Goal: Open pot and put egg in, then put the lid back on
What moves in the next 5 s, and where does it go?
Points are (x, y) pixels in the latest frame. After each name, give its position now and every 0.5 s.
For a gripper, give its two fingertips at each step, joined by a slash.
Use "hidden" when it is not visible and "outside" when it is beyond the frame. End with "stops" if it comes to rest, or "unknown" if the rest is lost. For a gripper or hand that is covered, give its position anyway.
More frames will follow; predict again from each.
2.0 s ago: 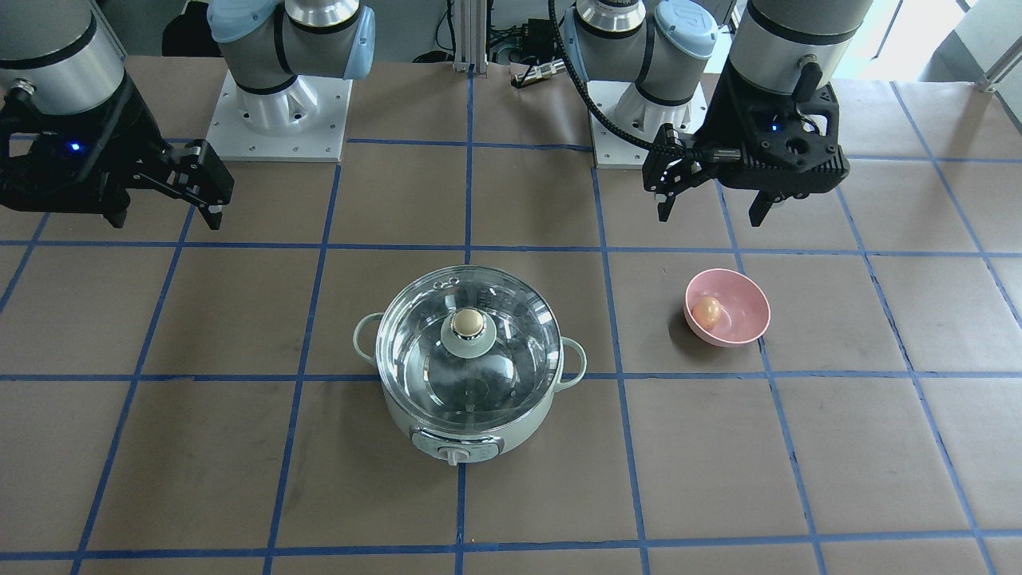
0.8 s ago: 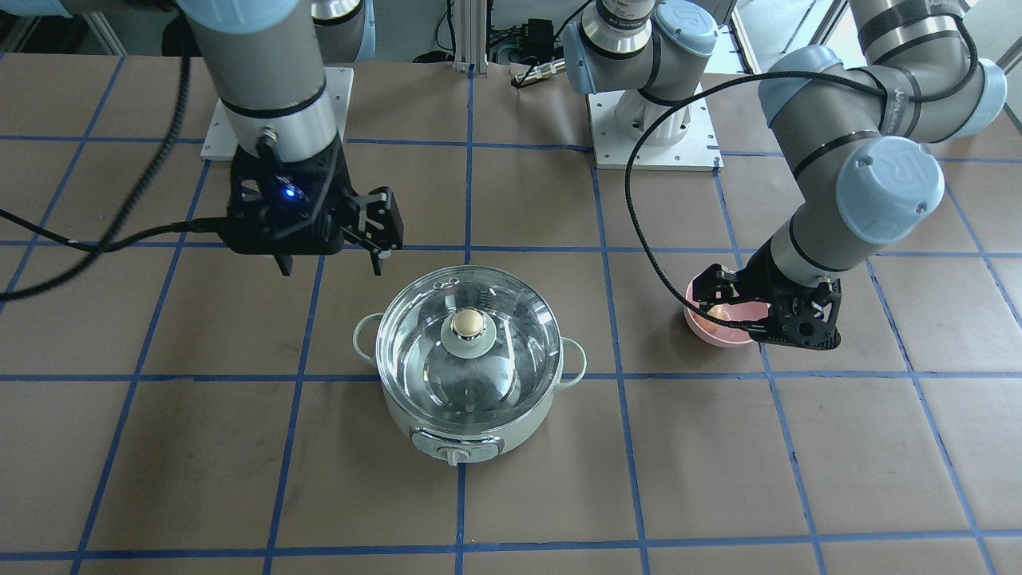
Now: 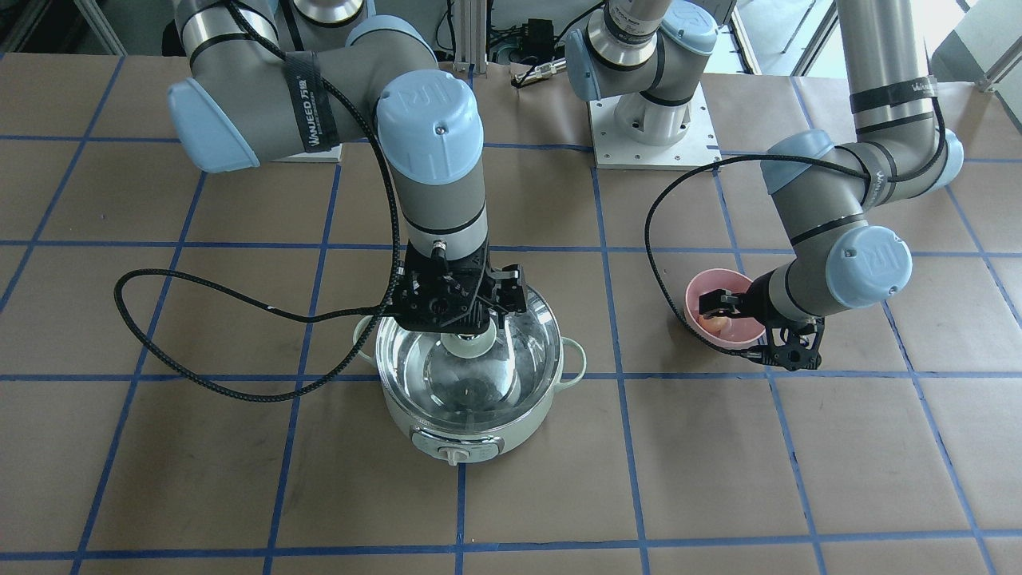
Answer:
glass pot lid: (470, 345) (470, 345) (466, 345) (460, 346) (455, 347) (364, 324) (271, 300) (216, 288) (207, 290) (199, 291) (198, 291)
brown egg: (712, 319) (712, 319) (713, 320) (713, 320) (714, 321) (715, 317) (716, 312) (714, 308) (709, 304) (690, 305) (615, 330)
robot's left gripper: (760, 322)/(706, 317) (751, 309)/(699, 307) (750, 311)/(698, 309) (749, 314)/(699, 312) (747, 316)/(698, 314) (742, 321)/(695, 319) (734, 324)/(700, 322) (733, 321)/(707, 320) (746, 301)/(719, 301) (695, 299)/(663, 299) (574, 312)/(541, 314)
robot's right gripper: (497, 330)/(428, 326) (504, 331)/(438, 328) (495, 335)/(445, 332) (487, 335)/(450, 334) (469, 326)/(430, 325) (347, 288)/(301, 288) (247, 263)/(199, 263) (231, 260)/(182, 262) (213, 262)/(163, 265) stops

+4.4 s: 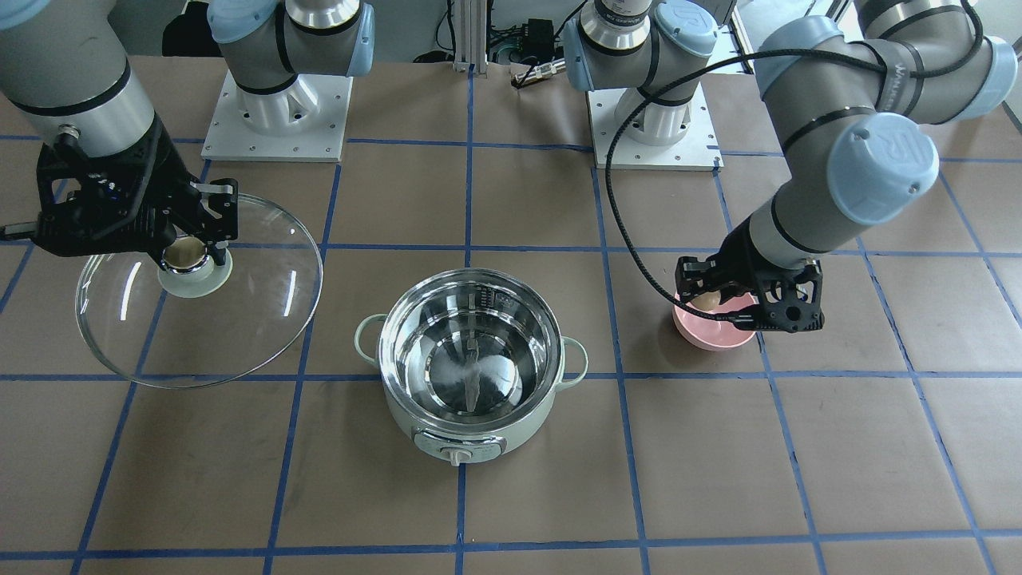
glass pot lid: (200, 291) (199, 291) (198, 292) (196, 292) (196, 292) (200, 292) (203, 291) (284, 297) (395, 307) (444, 319) (464, 331)
brown egg: (704, 300) (629, 325) (554, 350) (479, 375) hidden hidden (465, 364) stops
robot's left gripper: (714, 300)/(684, 300) (598, 307)/(566, 309) (508, 339)/(475, 340) (495, 359)/(464, 361) (495, 360)/(465, 362) (509, 353)/(450, 356) (533, 303)/(465, 304) (660, 228)/(589, 227) (753, 212)/(678, 214) stops
robot's right gripper: (215, 262)/(165, 266) (216, 262)/(167, 266) (213, 263)/(163, 267) (212, 263)/(162, 268) (214, 263)/(164, 268) (214, 263)/(165, 268) (216, 262)/(166, 267) (273, 264)/(226, 269) (407, 278)/(364, 280) (485, 299)/(446, 299) (496, 315)/(459, 315)

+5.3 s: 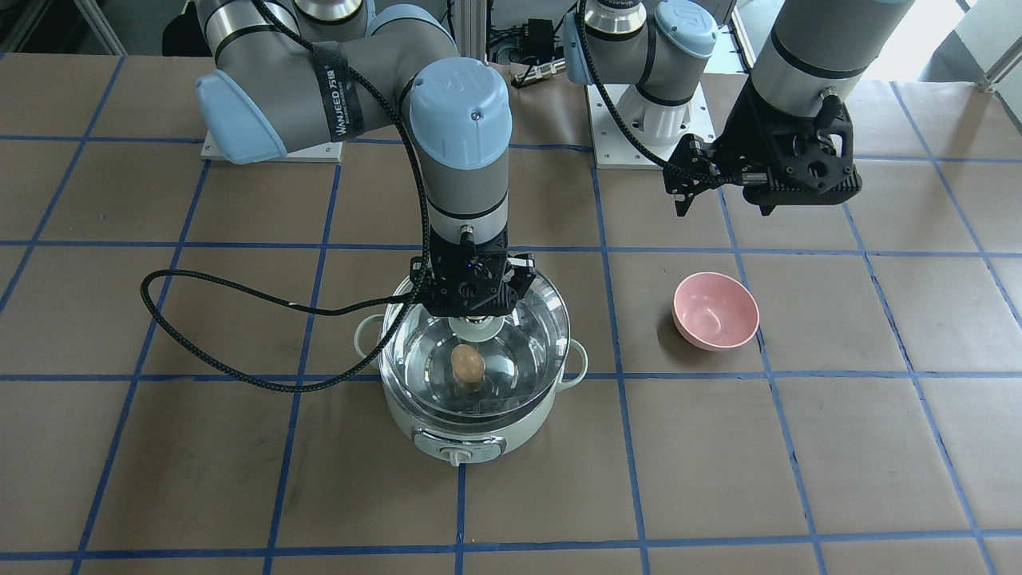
robot's right gripper: (494, 318)/(456, 318) (488, 321)/(451, 321) (489, 323)/(452, 323) (489, 327)/(452, 327) (492, 332)/(455, 332) (491, 332)/(455, 333) (490, 329)/(454, 330) (489, 329)/(453, 331) (488, 337)/(451, 339) (479, 340)/(440, 344) (494, 322)/(422, 328)

